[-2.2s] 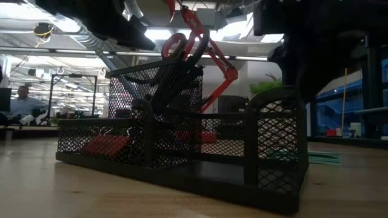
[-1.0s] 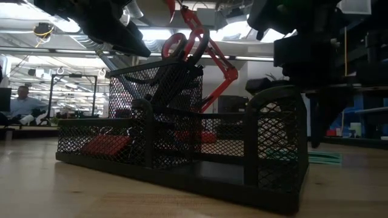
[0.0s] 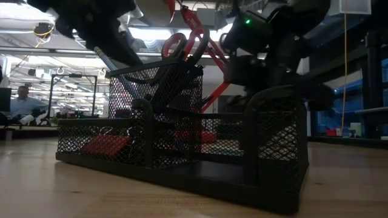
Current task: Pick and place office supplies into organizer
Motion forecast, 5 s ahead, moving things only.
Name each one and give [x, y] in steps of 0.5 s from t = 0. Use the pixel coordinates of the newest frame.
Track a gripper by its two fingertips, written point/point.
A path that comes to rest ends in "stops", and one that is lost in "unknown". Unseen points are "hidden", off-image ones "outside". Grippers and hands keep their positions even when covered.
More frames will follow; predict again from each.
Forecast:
green sticky note pad: [246, 154] [214, 153] [195, 152] [192, 152] [192, 152] [192, 152] [190, 152] [185, 151] stops
robot's left gripper: [143, 67]/[138, 65] [133, 83]/[127, 88] [135, 115]/[127, 122] [155, 129]/[144, 138] [171, 131]/[161, 141] [172, 140]/[162, 149] [176, 142]/[167, 151] stops
robot's right gripper: [255, 160]/[245, 157] [220, 163]/[217, 161] [201, 151]/[201, 150] [198, 148]/[198, 147] [197, 147]/[197, 146] [196, 146]/[196, 145] [194, 144]/[194, 143] [191, 141]/[191, 140] [191, 138]/[191, 137] [207, 141]/[205, 139] [208, 151]/[206, 149]

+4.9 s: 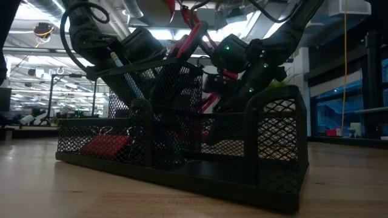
green sticky note pad: [185, 151] [185, 151] [185, 151] [185, 151] [184, 151] [183, 151] [182, 150] [178, 148] [176, 144] [173, 116] [171, 78]
robot's left gripper: [178, 141]/[168, 150] [180, 141]/[170, 150] [188, 133]/[179, 142] [187, 134]/[182, 139] [196, 122]/[191, 129] [192, 128]/[187, 135] [187, 134]/[185, 137] [185, 136]/[185, 136] [182, 135]/[182, 136] [178, 112]/[178, 112] [170, 71]/[170, 71]
robot's right gripper: [208, 151]/[206, 149] [203, 149]/[202, 147] [202, 148]/[200, 146] [203, 149]/[201, 147] [200, 147]/[199, 145] [199, 146]/[198, 145] [199, 146]/[198, 144] [194, 140]/[193, 138] [207, 120]/[206, 119] [221, 128]/[220, 129] [243, 101]/[242, 103]

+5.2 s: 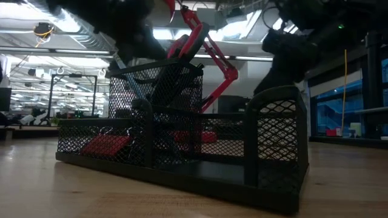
green sticky note pad: [170, 63] [184, 20] hidden [229, 5] [233, 32] [224, 83] [216, 115] [214, 134] [210, 151] [207, 165] [207, 165]
black mesh desk organizer: [185, 139] [185, 139] [185, 139] [185, 139] [185, 139] [183, 139] [179, 139] [175, 138] [173, 138] stops
red and black scissors: [173, 81] [173, 81] [173, 81] [173, 81] [173, 81] [172, 82] [169, 83] [166, 84] stops
light blue pencil: [148, 106] [148, 106] [148, 106] [148, 106] [148, 106] [147, 106] hidden hidden hidden hidden [133, 105]
robot's left gripper: [169, 60]/[169, 60] [169, 9]/[169, 9] outside outside [215, 3]/[215, 3] [205, 75]/[205, 75] [202, 116]/[202, 116] [204, 112]/[202, 118] [210, 112]/[207, 126] [205, 119]/[200, 134] [193, 23]/[189, 19]

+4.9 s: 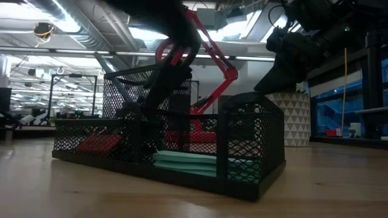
robot's left gripper: [194, 49]/[190, 50] outside outside outside [133, 19]/[132, 16] [118, 36]/[118, 34] [114, 56]/[114, 54] [109, 67]/[109, 65] [106, 71]/[106, 70] [109, 65]/[109, 63] [107, 70]/[108, 69]
robot's right gripper: [257, 99]/[257, 102] [257, 98]/[256, 100] [254, 92]/[253, 96] [255, 56]/[251, 63] [288, 52]/[283, 58] [309, 55]/[300, 61] [317, 58]/[308, 64] [320, 54]/[311, 60] stops

